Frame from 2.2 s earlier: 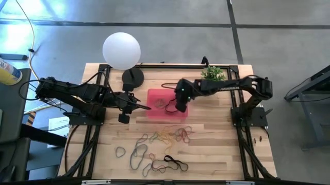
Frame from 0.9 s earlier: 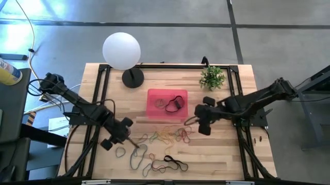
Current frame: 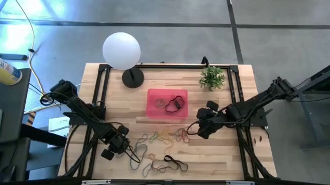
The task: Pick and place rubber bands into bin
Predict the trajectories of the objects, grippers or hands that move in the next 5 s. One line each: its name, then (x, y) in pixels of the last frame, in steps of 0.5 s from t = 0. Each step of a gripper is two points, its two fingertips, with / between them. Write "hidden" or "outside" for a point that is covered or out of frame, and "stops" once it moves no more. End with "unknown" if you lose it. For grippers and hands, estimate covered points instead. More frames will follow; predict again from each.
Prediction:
robot's left gripper: (121, 145)/(118, 149) (121, 145)/(119, 149) (121, 150)/(120, 152) (119, 151)/(118, 153) (120, 149)/(118, 152) (120, 148)/(119, 150) (120, 149)/(120, 149) (127, 143)/(127, 143) (141, 123)/(141, 123) (159, 99)/(159, 99) (158, 100)/(158, 100)
robot's right gripper: (196, 122)/(198, 117) (195, 121)/(197, 116) (195, 121)/(197, 116) (196, 121)/(198, 116) (196, 121)/(198, 117) (196, 121)/(198, 116) (196, 121)/(198, 116) (195, 121)/(197, 116) (194, 121)/(196, 117) (191, 118)/(194, 113) (190, 116)/(192, 112)

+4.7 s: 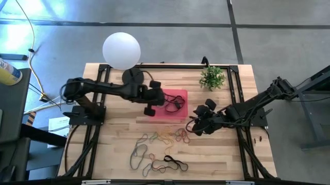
large gray rubber band: (138, 156) (138, 156) (138, 156) (138, 156) (138, 156) (138, 156) (138, 156) (139, 155) (141, 152) (150, 131) (156, 114)
robot's left gripper: (160, 99)/(160, 99) (158, 100)/(158, 101) (159, 100)/(157, 105) (151, 119)/(148, 124) (142, 137)/(138, 142) (141, 141)/(138, 146) (143, 144)/(140, 149) (141, 146)/(141, 147) (144, 145)/(144, 145) (158, 124)/(158, 124) (169, 89)/(169, 89)

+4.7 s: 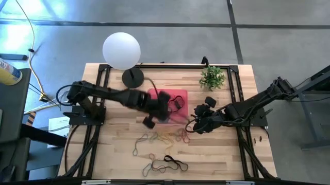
large gray rubber band: (156, 118) (157, 112) (157, 107) (158, 104) stops
robot's left gripper: (166, 110)/(166, 110) (167, 86)/(167, 86) (159, 99)/(159, 99) (160, 99)/(159, 100) (162, 99)/(160, 105) (161, 109)/(157, 116) (152, 106)/(149, 113) (152, 108)/(150, 115) stops
robot's right gripper: (191, 115)/(193, 110) (191, 113)/(194, 109) (191, 113)/(193, 109) (190, 112)/(193, 108) (190, 121)/(192, 116) (190, 139)/(190, 134) (188, 138)/(189, 133) (189, 137)/(189, 132) (189, 134)/(189, 130) (189, 134)/(189, 134) (192, 134)/(192, 134)

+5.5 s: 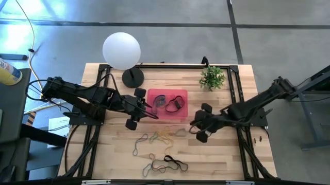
red rubber band: (192, 127) (186, 117) (181, 107) (176, 100) stops
robot's right gripper: (190, 124)/(190, 124) (190, 117)/(190, 117) (183, 103)/(183, 103) (175, 97)/(175, 97) (175, 94)/(175, 94) (178, 98)/(178, 98) (177, 101)/(178, 98) (177, 104)/(178, 99) (189, 119)/(189, 113) (193, 128)/(194, 124) (186, 138)/(186, 133)

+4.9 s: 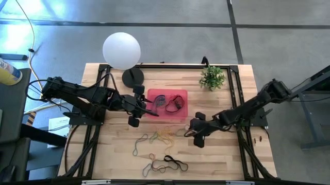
thin gray-green rubber band: (179, 133) (179, 133) (179, 133) (180, 133) (181, 133) (182, 127) (179, 113) (173, 102) (168, 102) (163, 102) (161, 102)
robot's right gripper: (188, 135)/(188, 130) (182, 140)/(182, 135) (182, 138)/(183, 134) (185, 139)/(185, 139) (184, 138)/(185, 138) (181, 129)/(181, 129) (176, 112)/(176, 112) (170, 100)/(170, 100) (163, 104)/(163, 104) (156, 102)/(156, 102) (159, 102)/(159, 102)

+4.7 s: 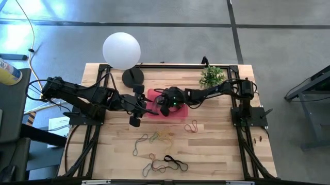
robot's left gripper: (153, 102)/(152, 109) (153, 102)/(152, 109) (149, 111)/(147, 117) (141, 121)/(138, 128) (142, 137)/(139, 143) (149, 140)/(145, 145) (152, 139)/(148, 144) (152, 140)/(148, 145) (152, 138)/(150, 140) (152, 141)/(151, 141) (156, 141)/(156, 141)
robot's right gripper: (158, 103)/(158, 103) (159, 103)/(160, 102) (160, 111)/(162, 106) (172, 116)/(173, 111) (187, 128)/(187, 123) (191, 134)/(191, 129) (193, 135)/(193, 130) (193, 134)/(193, 129) stops

